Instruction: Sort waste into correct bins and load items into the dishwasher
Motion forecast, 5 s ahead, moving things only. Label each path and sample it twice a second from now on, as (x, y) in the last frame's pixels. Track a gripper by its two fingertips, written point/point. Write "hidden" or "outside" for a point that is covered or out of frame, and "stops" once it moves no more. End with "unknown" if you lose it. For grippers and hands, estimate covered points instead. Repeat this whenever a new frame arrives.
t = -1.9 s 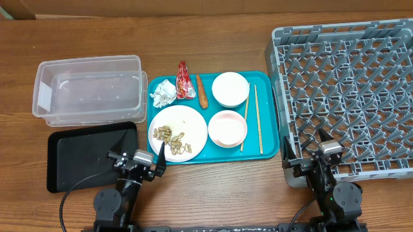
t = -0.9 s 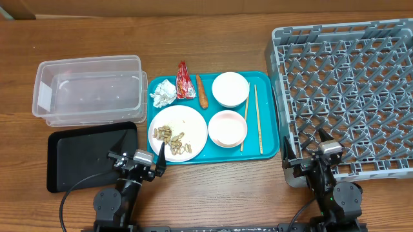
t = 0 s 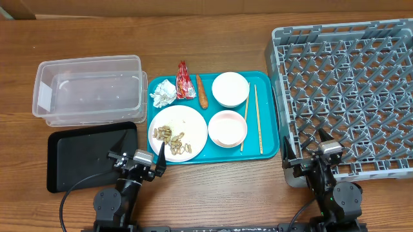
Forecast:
robot's left gripper: (128, 132)/(162, 143) (128, 132)/(162, 143) (128, 132)/(162, 143) (128, 132)/(162, 143) (128, 132)/(162, 143) (128, 132)/(162, 143) (128, 132)/(162, 143) (146, 132)/(176, 151) (137, 129)/(173, 152) (129, 96)/(166, 114) (122, 95)/(158, 107)
robot's right gripper: (285, 137)/(319, 129) (285, 137)/(319, 129) (285, 137)/(319, 129) (285, 137)/(319, 129) (285, 137)/(319, 129) (285, 137)/(319, 129) (285, 137)/(319, 129) (283, 138)/(317, 129) (288, 140)/(323, 127) (287, 120)/(323, 111) (247, 122)/(273, 116)

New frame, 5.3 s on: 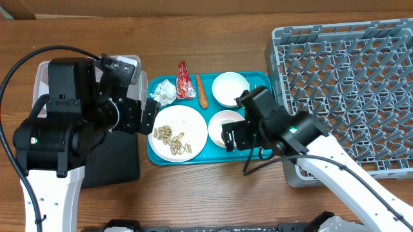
white cup: (228, 130) (228, 130) (228, 130) (229, 130) (232, 130) (226, 115) (220, 86) (227, 79) (230, 83) (235, 87) (266, 93)
pink bowl: (227, 129) (227, 129) (227, 129) (227, 129) (233, 133) (240, 138) (235, 136) stops
wooden chopstick: (245, 117) (245, 117) (245, 117) (245, 117) (248, 118) (255, 118) stops
robot's left gripper: (122, 95)/(159, 106) (169, 99)/(199, 114) (206, 113)/(220, 117) (213, 125)/(223, 128) (218, 122)/(227, 125) (215, 123)/(215, 123) (200, 78)/(201, 78) (213, 77)/(213, 77) (218, 80)/(218, 80) (223, 83)/(223, 83) (207, 78)/(212, 76)
robot's right gripper: (225, 136)/(256, 130) (267, 104)/(299, 114) (298, 114)/(329, 132) (297, 113)/(328, 132) (294, 116)/(325, 134) (283, 116)/(313, 127) (263, 101)/(283, 100) (243, 102)/(251, 85) (242, 102)/(247, 79) (243, 98)/(247, 82) (273, 87)/(282, 80)

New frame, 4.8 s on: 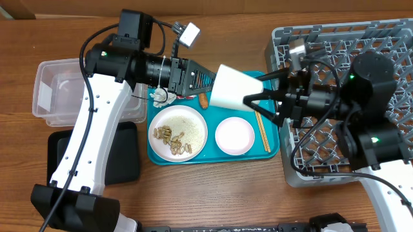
white cup: (236, 89) (312, 99) (320, 116) (322, 124) stops
pink bowl: (235, 136) (235, 136) (235, 136) (235, 136) (235, 136) (235, 136) (235, 139) (277, 109) (341, 58) (353, 56) (352, 65)
robot's left gripper: (221, 81)/(223, 82) (188, 83)/(201, 77) (181, 93)/(199, 87) (177, 97)/(197, 92) (137, 103)/(168, 97) (71, 117)/(114, 102) (72, 113)/(115, 99) (79, 109)/(120, 96) (85, 107)/(124, 95) (90, 106)/(128, 95) (91, 106)/(129, 95)
robot's right gripper: (247, 97)/(251, 82) (316, 105)/(333, 113) (327, 113)/(345, 125) (320, 111)/(346, 128) (281, 100)/(304, 106) (252, 135)/(266, 136) (253, 141)/(253, 141) (284, 117)/(284, 117) (363, 69)/(364, 69) (371, 74)/(371, 74) (358, 77)/(360, 78)

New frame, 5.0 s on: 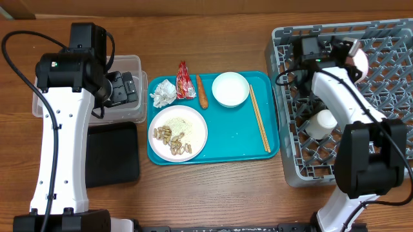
pink bowl: (352, 65) (328, 79) (327, 82) (327, 82) (327, 82) hidden (327, 82) stops
white bowl: (230, 90) (230, 90) (230, 90) (230, 90) (253, 86) (316, 64) (381, 64) (381, 74) (378, 75) (359, 87) hidden
robot's right gripper: (358, 77)/(360, 78) (307, 80)/(330, 84) (245, 99)/(258, 105) (236, 101)/(247, 109) (248, 108)/(248, 108) (358, 67)/(358, 67) (393, 79)/(393, 79) (391, 89)/(391, 89) (389, 87)/(389, 87) (351, 88)/(370, 91) (310, 72)/(330, 78)

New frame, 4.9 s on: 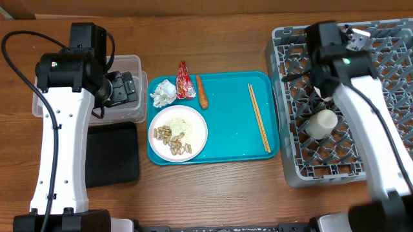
wooden chopstick: (260, 119) (260, 119) (261, 117) (263, 116) (264, 115) (264, 115) stops
robot's right gripper: (329, 70)/(351, 77) (249, 113)/(258, 113) (252, 128)/(259, 128) (257, 128)/(262, 128) (256, 127)/(261, 127) (252, 118)/(260, 117) (256, 122)/(263, 121) (258, 124)/(264, 123) (260, 126)/(267, 125) (264, 121)/(272, 121) (259, 124)/(267, 124)

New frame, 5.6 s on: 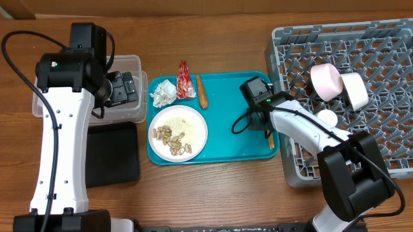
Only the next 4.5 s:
wooden chopstick: (265, 115) (265, 115) (280, 98) (294, 80) hidden hidden hidden hidden hidden hidden
wooden chopstick: (267, 114) (268, 113) (268, 114) (268, 115) (268, 115) (268, 115) (268, 115) (266, 116) (255, 110) (268, 80)
robot's right gripper: (261, 120)/(269, 119) (262, 123)/(269, 123) (258, 128)/(258, 128) (288, 81)/(288, 81) (294, 91)/(304, 90) (255, 96)/(268, 95) (263, 113)/(272, 113) (259, 116)/(269, 115) (253, 121)/(253, 120) (287, 75)/(287, 75)

